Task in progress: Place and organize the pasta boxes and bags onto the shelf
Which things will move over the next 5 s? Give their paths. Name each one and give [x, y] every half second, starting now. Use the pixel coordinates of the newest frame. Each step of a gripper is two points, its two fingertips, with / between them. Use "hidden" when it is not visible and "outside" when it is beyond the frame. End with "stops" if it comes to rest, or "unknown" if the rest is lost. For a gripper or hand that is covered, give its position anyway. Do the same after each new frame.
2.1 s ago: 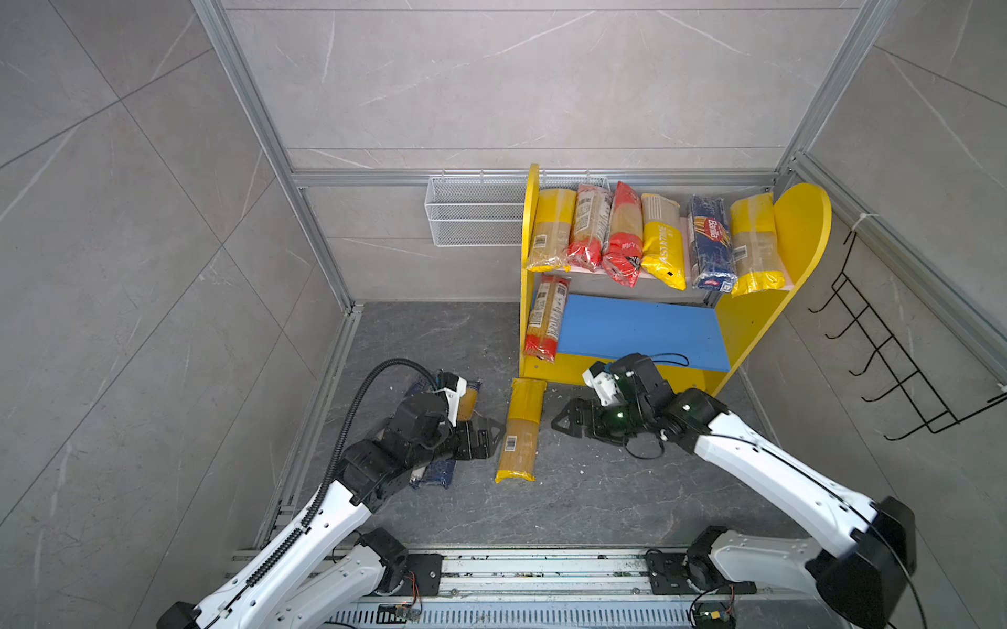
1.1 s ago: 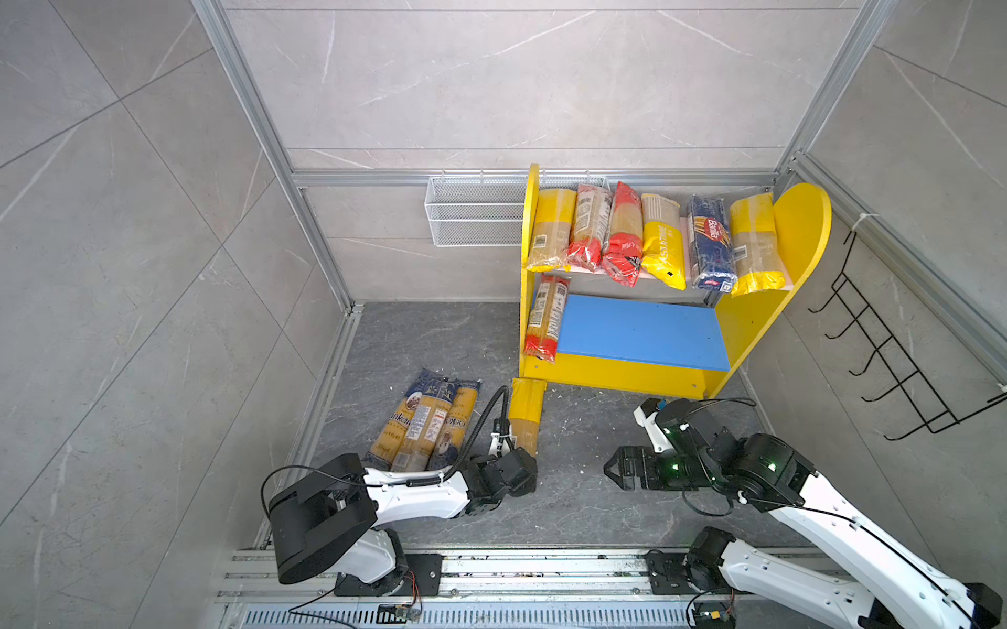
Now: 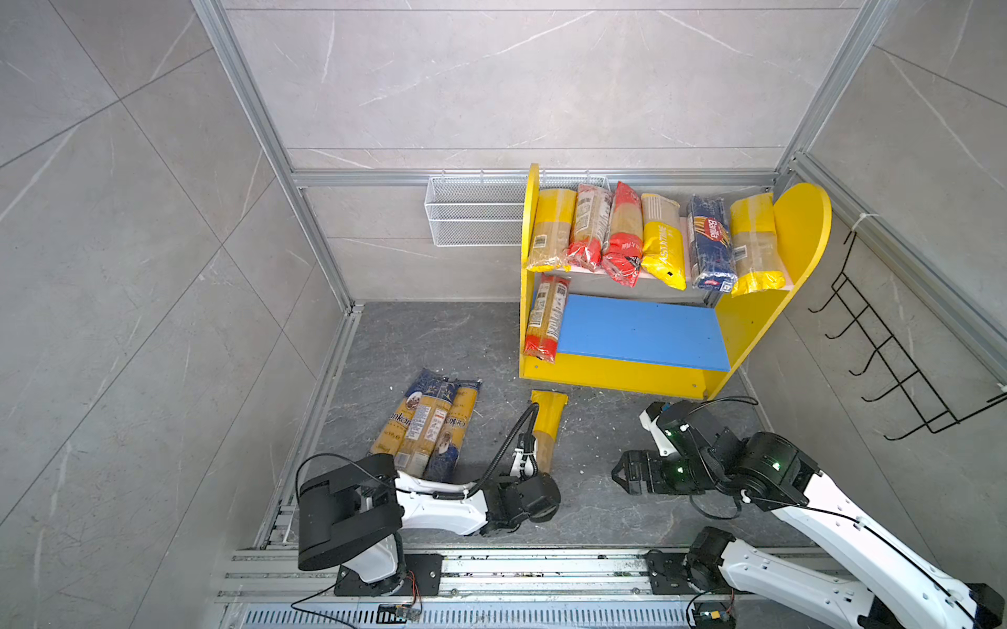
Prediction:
yellow spaghetti bag: [543, 442] [534, 452] [546, 431] [565, 388] [567, 346] [573, 313] [577, 313] [581, 321] stops
robot's left gripper: [531, 476]/[541, 478] [512, 485]/[522, 489] [521, 468]/[532, 473] [542, 424]/[553, 429] [550, 377]/[561, 379] [560, 342]/[571, 343] [567, 339]/[577, 340] [565, 333]/[586, 334] [552, 341]/[581, 341] [482, 386]/[524, 387] [401, 466]/[445, 450]
robot's right gripper: [614, 476]/[656, 476] [617, 471]/[658, 473] [632, 473]/[674, 476] [649, 471]/[691, 475] [676, 470]/[719, 477] [676, 470]/[721, 478] [659, 458]/[707, 465] [660, 456]/[708, 463] [662, 460]/[711, 465] [609, 447]/[653, 448] [555, 427]/[594, 426]

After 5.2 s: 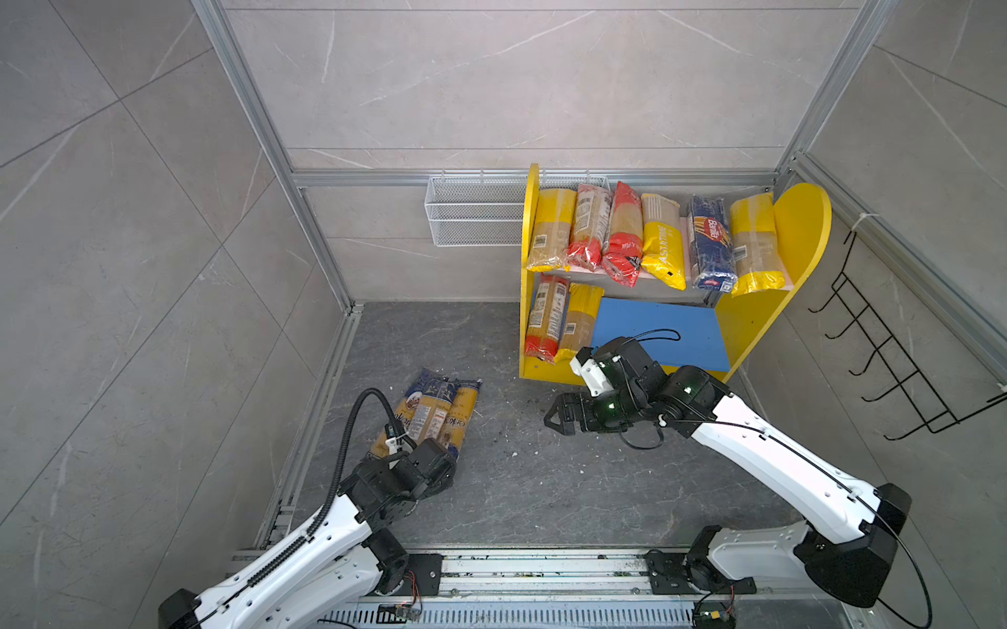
dark-ended spaghetti bag with white label: [425, 429] [426, 429] [429, 429] [437, 426] [444, 423] [444, 423] [443, 423] [437, 423] [434, 432] [445, 425] [481, 428]
narrow blue and gold spaghetti bag: [453, 432] [453, 432] [454, 432] [463, 430] [472, 428] stops
robot's left gripper: [394, 484]/[438, 466] [392, 485]/[430, 458] [399, 473]/[435, 450] [424, 459]/[448, 445] [428, 456]/[466, 440] [427, 458]/[463, 445] [429, 461]/[459, 446] [441, 453]/[451, 447] [433, 468]/[443, 464] [438, 452]/[449, 449] [468, 464]/[480, 463]
robot's right gripper: [546, 422]/[583, 421] [547, 424]/[584, 420] [564, 418]/[602, 414] [569, 407]/[606, 406] [568, 410]/[604, 409] [575, 411]/[611, 410] [579, 415]/[616, 415] [581, 419]/[618, 419] [585, 421]/[621, 423] [596, 424]/[632, 425] [628, 436]/[667, 436]

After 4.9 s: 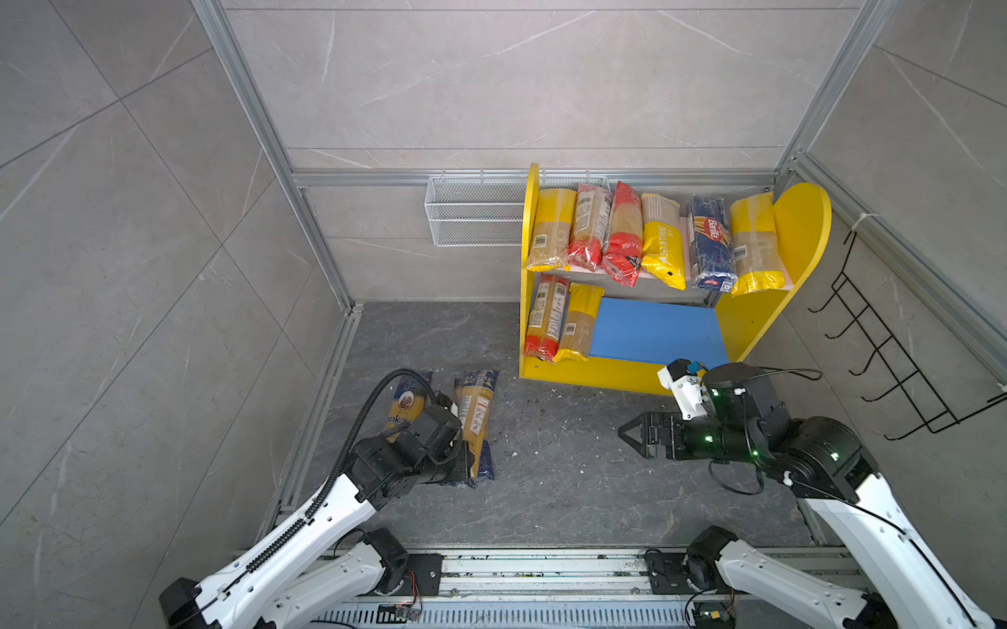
dark-ended spaghetti bag with white label: [469, 428] [530, 424] [590, 384] [600, 344] [606, 327] stops
robot's left gripper: [460, 460]/[472, 459] [513, 456]/[525, 458] [577, 414]/[590, 417] [588, 368]/[600, 369] [599, 350]/[610, 350] [601, 347]/[611, 346] [601, 344]/[615, 342] [596, 343]/[618, 340] [584, 341]/[610, 339] [564, 359]/[590, 357] [513, 396]/[541, 394]
robot's right gripper: [620, 433]/[657, 433] [661, 452]/[701, 453] [703, 472]/[743, 477] [719, 474]/[762, 482] [717, 461]/[763, 471] [720, 454]/[768, 463] [706, 454]/[753, 465] [684, 442]/[730, 452] [666, 436]/[711, 445] [656, 434]/[699, 442] [615, 436]/[656, 443]

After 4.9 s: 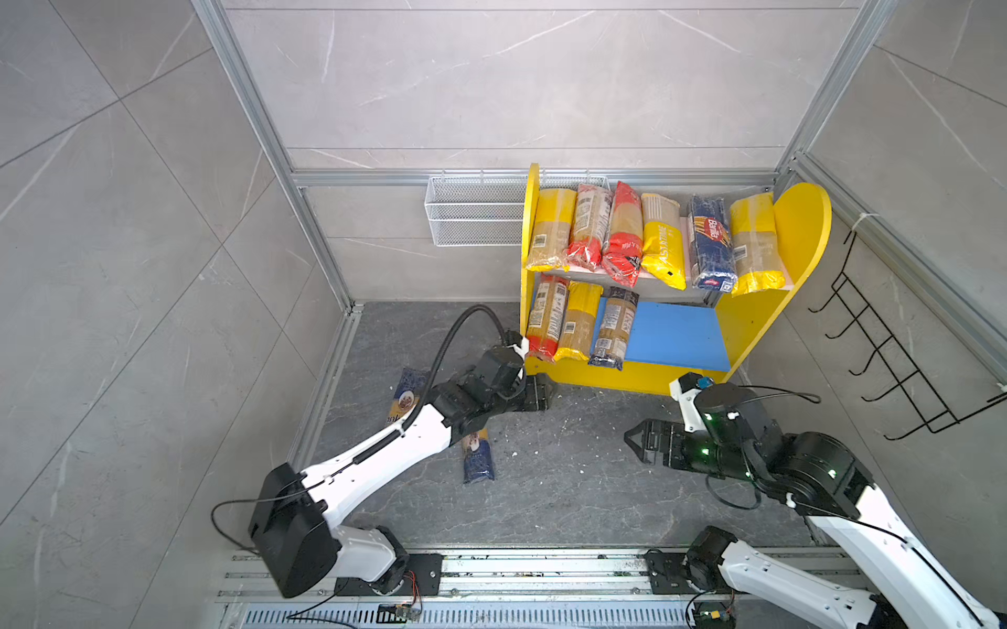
narrow blue and gold spaghetti bag: [474, 428] [474, 428] [474, 428] [474, 428] [474, 428] [475, 428] [474, 432] [465, 442] [466, 434] [475, 418] [500, 423]
robot's left gripper: [528, 388]/[556, 387] [450, 437]/[481, 429] [420, 463]/[459, 446] [436, 469]/[474, 453] [450, 468]/[489, 456] [459, 470]/[498, 458] [476, 466]/[490, 461] [463, 478]/[477, 474] [451, 474]/[466, 473] [459, 459]/[474, 461] [477, 463]/[491, 466]
robot's right gripper: [625, 437]/[667, 444] [561, 431]/[600, 434] [520, 416]/[558, 415] [526, 416]/[565, 413] [569, 419]/[609, 417] [593, 427]/[635, 426] [598, 427]/[639, 426] [590, 423]/[629, 423] [581, 411]/[618, 413] [591, 405]/[629, 409] [614, 406]/[654, 410]

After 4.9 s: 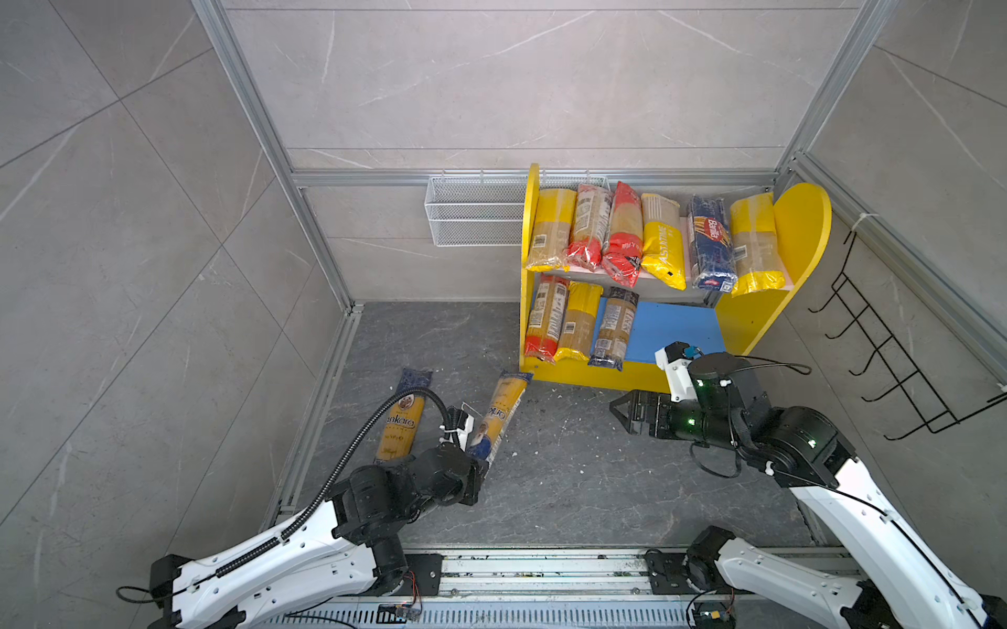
narrow blue and gold spaghetti bag: [493, 426] [529, 412] [584, 382] [615, 345] [644, 318] [648, 321] [651, 326] stops
robot's left gripper: [472, 462]/[487, 465] [503, 445]/[517, 450] [554, 410]/[569, 417] [593, 359]/[607, 361] [631, 337]/[644, 336] [638, 343]/[651, 342] [639, 339]/[657, 335] [642, 343]/[658, 339] [645, 344]/[669, 337] [634, 352]/[661, 345] [526, 402]/[556, 393]
robot's right gripper: [611, 406]/[651, 411] [624, 407]/[666, 412] [650, 409]/[693, 414] [680, 423]/[726, 431] [722, 437]/[770, 452] [765, 441]/[811, 460] [763, 436]/[809, 453] [767, 437]/[812, 454] [772, 440]/[816, 456] [753, 440]/[801, 455] [674, 432]/[725, 435]

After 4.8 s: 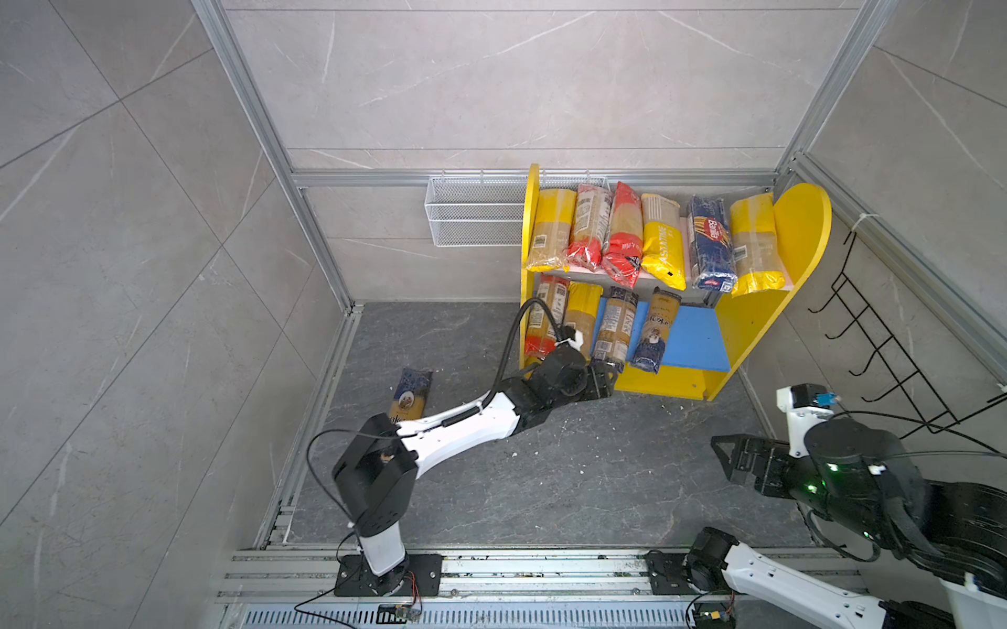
blue and gold spaghetti bag: [403, 420] [403, 420] [403, 420] [403, 420] [405, 419] [415, 415] [419, 413] [420, 411] [419, 408] [417, 404] [442, 412]
robot's left gripper: [587, 378]/[616, 373] [440, 430]/[468, 410] [385, 468]/[407, 438] [365, 466]/[385, 435] [378, 452]/[394, 428] [415, 445]/[435, 424] [410, 455]/[443, 431] [410, 462]/[444, 439] [417, 456]/[443, 437] [427, 441]/[436, 435] [447, 456]/[459, 453]
robot's right gripper: [711, 439]/[764, 447] [624, 417]/[671, 416] [584, 405]/[626, 401] [581, 400]/[624, 395] [590, 391]/[632, 390] [586, 391]/[626, 390] [592, 393]/[631, 392] [615, 407]/[655, 405] [627, 413]/[669, 410] stops

